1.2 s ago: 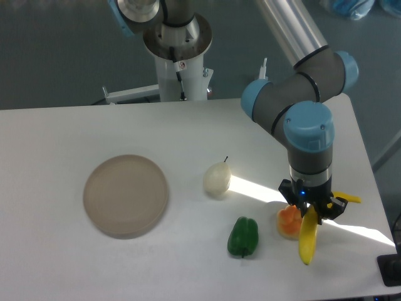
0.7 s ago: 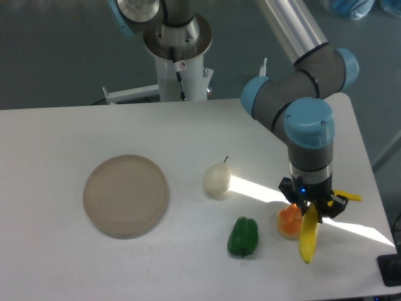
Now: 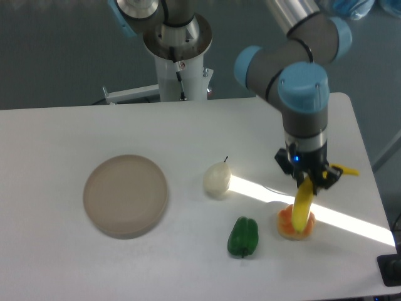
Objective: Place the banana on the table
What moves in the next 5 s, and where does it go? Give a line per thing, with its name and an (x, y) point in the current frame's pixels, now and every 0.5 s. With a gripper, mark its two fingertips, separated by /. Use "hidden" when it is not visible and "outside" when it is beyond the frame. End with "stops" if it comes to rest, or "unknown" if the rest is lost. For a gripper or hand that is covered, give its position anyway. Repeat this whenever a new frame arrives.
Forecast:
yellow banana: (311, 188) (305, 142) (289, 132) (272, 127) (276, 133) (282, 140) (283, 145) (284, 149) stops
gripper: (313, 195)/(303, 190) (308, 141)/(300, 136) (287, 127)/(281, 121) (270, 128)/(263, 123) (274, 135)/(267, 131) (283, 141)/(276, 137) (285, 150)/(278, 145) (285, 150)/(278, 145) (284, 150)/(277, 145) (299, 154)/(274, 138) (325, 153)/(295, 137)

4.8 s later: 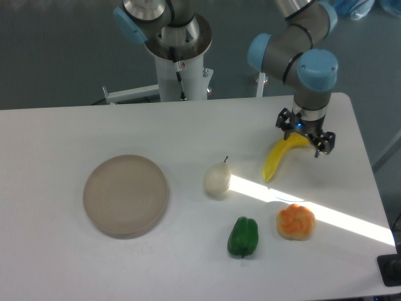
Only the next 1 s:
gripper: (319, 154)/(290, 138) (330, 154)/(297, 141) (317, 149)/(282, 137)

